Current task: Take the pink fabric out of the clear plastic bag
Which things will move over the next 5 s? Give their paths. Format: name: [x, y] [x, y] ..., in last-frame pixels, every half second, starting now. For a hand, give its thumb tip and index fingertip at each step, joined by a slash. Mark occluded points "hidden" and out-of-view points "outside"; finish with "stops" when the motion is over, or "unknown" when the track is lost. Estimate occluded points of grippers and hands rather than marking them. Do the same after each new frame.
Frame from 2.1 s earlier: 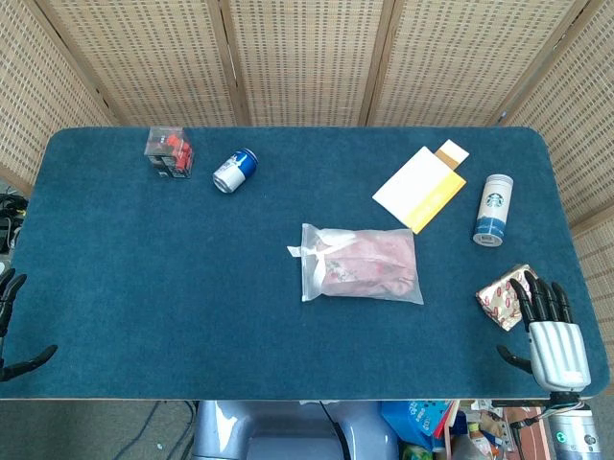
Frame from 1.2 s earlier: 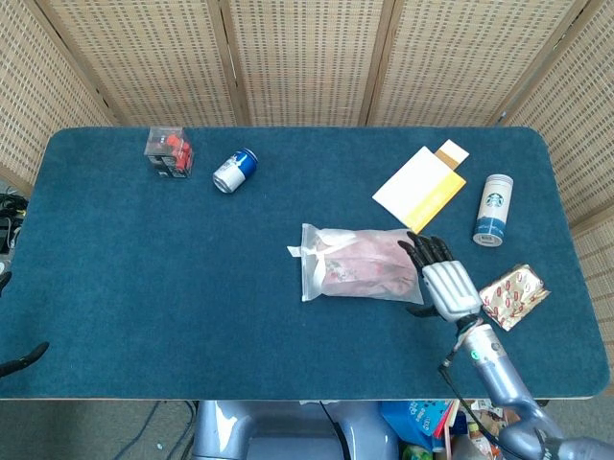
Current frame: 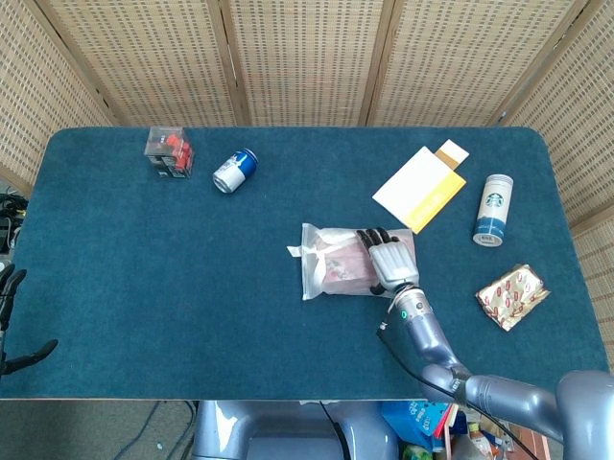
pink fabric: [364, 262] [351, 265] [329, 270] [304, 268] [289, 264] [286, 264] [284, 265] [282, 266] [283, 269] [289, 274] [298, 276]
clear plastic bag: [359, 263] [349, 264] [329, 270] [304, 269] [288, 264] [285, 265] [282, 265] [280, 266] [281, 269] [288, 274] [297, 276]
left robot hand: [57, 341]/[25, 271] [61, 340]/[32, 270] [93, 317]/[76, 251] [153, 283]/[157, 240] [201, 270]/[207, 237] [220, 264]/[225, 239] [233, 268]/[239, 241] [239, 273]/[249, 245] [245, 275]/[256, 248] [249, 277]/[259, 253] [252, 278]/[263, 251]
right robot hand: [371, 288]/[358, 232] [363, 278]/[352, 253] [346, 279]/[333, 252] [321, 275]/[308, 249] [305, 271]/[292, 245] [301, 272]/[288, 246] [297, 273]/[285, 247] [296, 273]/[284, 247] [297, 275]/[285, 248] [314, 281]/[302, 246] [356, 290]/[342, 225]

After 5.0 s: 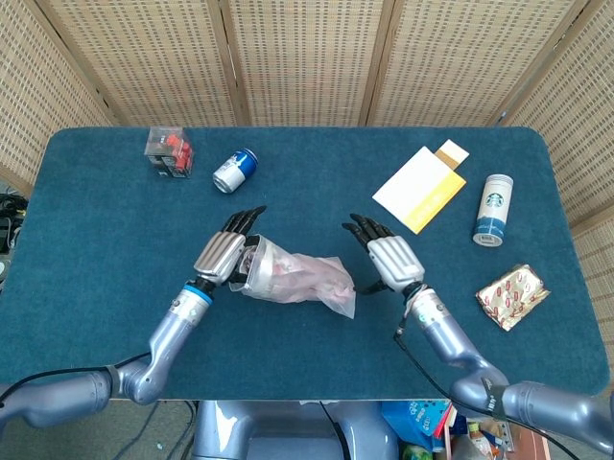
pink fabric: [298, 276] [299, 273] [304, 271] [308, 271] [311, 270] [312, 271] [309, 271] [307, 269] [306, 268] [299, 263] [239, 227]
clear plastic bag: [297, 276] [301, 274] [307, 272] [310, 272] [313, 271] [313, 271] [310, 271] [307, 270] [308, 272] [315, 269] [359, 246]
left robot hand: [252, 278]/[263, 251] [261, 272]/[273, 244] [269, 269]/[280, 241] [273, 269]/[284, 241] [278, 268]/[287, 241] [280, 269]/[288, 242] [279, 269]/[286, 241] [277, 267]/[283, 239] [276, 266]/[281, 238] [269, 256]/[272, 229] [204, 217]/[205, 192]
right robot hand: [356, 290]/[342, 225] [412, 310]/[401, 249] [428, 321]/[408, 275] [407, 322]/[379, 318] [369, 320]/[343, 323] [353, 312]/[330, 312] [350, 309]/[332, 307] [348, 306]/[336, 308] [350, 307]/[340, 311] [358, 305]/[349, 310] [396, 282]/[386, 288]

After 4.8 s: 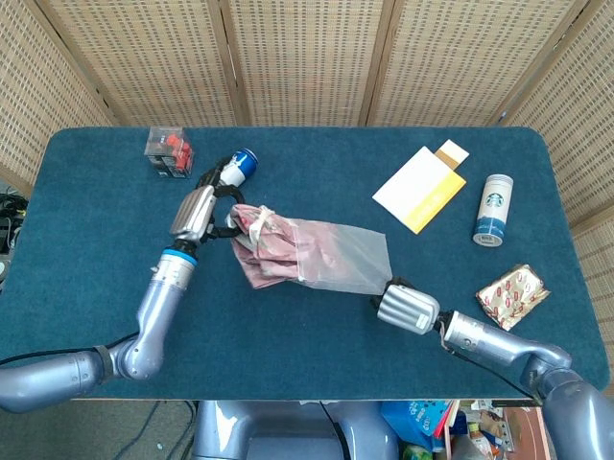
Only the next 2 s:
pink fabric: [280, 246] [177, 199] [139, 220] [138, 238] [144, 249]
clear plastic bag: [340, 257] [387, 230] [394, 227] [384, 236] [385, 236]
left robot hand: [240, 230]/[243, 204] [149, 199]/[147, 173] [107, 192]/[92, 157] [89, 212]/[49, 139] [63, 252]/[13, 180]
right robot hand: [383, 291]/[373, 297] [415, 268]/[405, 274] [420, 266]/[408, 265] [428, 281]/[409, 246] [469, 292]/[447, 242]

